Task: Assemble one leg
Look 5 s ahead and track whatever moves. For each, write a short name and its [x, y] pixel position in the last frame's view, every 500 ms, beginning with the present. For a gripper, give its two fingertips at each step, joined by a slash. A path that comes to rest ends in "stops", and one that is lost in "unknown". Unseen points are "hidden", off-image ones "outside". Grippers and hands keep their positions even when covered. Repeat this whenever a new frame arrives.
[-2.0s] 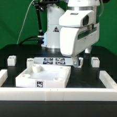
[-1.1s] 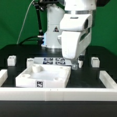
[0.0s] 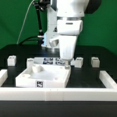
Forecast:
white square tabletop: [45, 76] [45, 76] [45, 76] [45, 76] [46, 76] [48, 76] [50, 77] [57, 78] [63, 78] [78, 80] [81, 81]
gripper: [69, 68]/[69, 62] [57, 66]/[59, 60] [55, 68]/[57, 62] [52, 73]/[55, 67] [53, 71]/[54, 69] [53, 70]/[53, 70] [54, 70]/[54, 70] [58, 71]/[58, 71] [64, 72]/[64, 71] [75, 73]/[75, 73] [80, 75]/[80, 74]

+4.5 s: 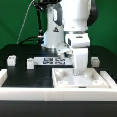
white square tabletop: [78, 80] [81, 81] [84, 82] stops
gripper: [75, 73]/[75, 73] [80, 75]/[80, 74] [81, 77]/[79, 73] [81, 78]/[78, 72] [81, 78]/[79, 71] [82, 62]/[81, 58] [78, 62]/[84, 58] [77, 62]/[91, 60] [86, 60]/[101, 59] [85, 60]/[100, 59] [86, 57]/[101, 56]

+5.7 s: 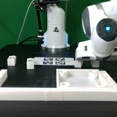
white table leg with tags: [95, 62] [96, 62] [96, 62] [96, 61] [94, 56] [93, 52] [93, 50] [96, 48] [98, 46] [102, 49] [107, 54]
gripper: [90, 62]/[105, 61] [90, 62]/[104, 62] [93, 62]/[100, 62] [93, 58]/[99, 57] [93, 49]/[99, 49] [91, 51]/[98, 50] [90, 47]/[97, 46] [89, 46]/[96, 46] [94, 43]/[102, 42] [99, 45]/[107, 44] [103, 51]/[111, 49]

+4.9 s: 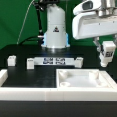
white table leg with tags: [107, 54] [107, 56] [107, 59] [104, 67] [104, 70] [104, 73] stops
gripper: [103, 51]/[111, 49] [101, 52]/[110, 50] [102, 56]/[111, 54] [98, 64]/[107, 63] [99, 66]/[108, 65] [99, 69]/[108, 68] [98, 70]/[107, 69] [93, 71]/[112, 69] [93, 71]/[113, 69] [93, 67]/[114, 64] [94, 68]/[115, 64]

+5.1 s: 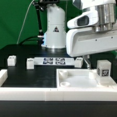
white table leg with tags: [103, 74] [103, 74] [102, 74] [101, 74] [100, 74] [100, 74] [99, 73] [99, 73] [99, 73] [100, 73] [100, 74]
gripper: [94, 69]/[115, 65] [99, 68]/[109, 67] [98, 68]/[108, 67] [95, 68]/[104, 68] [93, 68]/[99, 69] [93, 67]/[104, 69] [87, 68]/[109, 68] [89, 70]/[111, 67] [95, 69]/[104, 68] [96, 70]/[106, 69] [95, 71]/[104, 71]

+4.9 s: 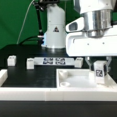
white table leg with tags: [100, 74] [101, 74] [104, 75] stops
gripper: [95, 71]/[105, 71] [96, 70]/[102, 72] [100, 70]/[104, 72] [98, 69]/[112, 73] [94, 71]/[115, 72] [93, 71]/[115, 70] [99, 70]/[108, 70] [98, 70]/[108, 71] [99, 70]/[107, 71] [103, 70]/[105, 72] [100, 69]/[109, 73]

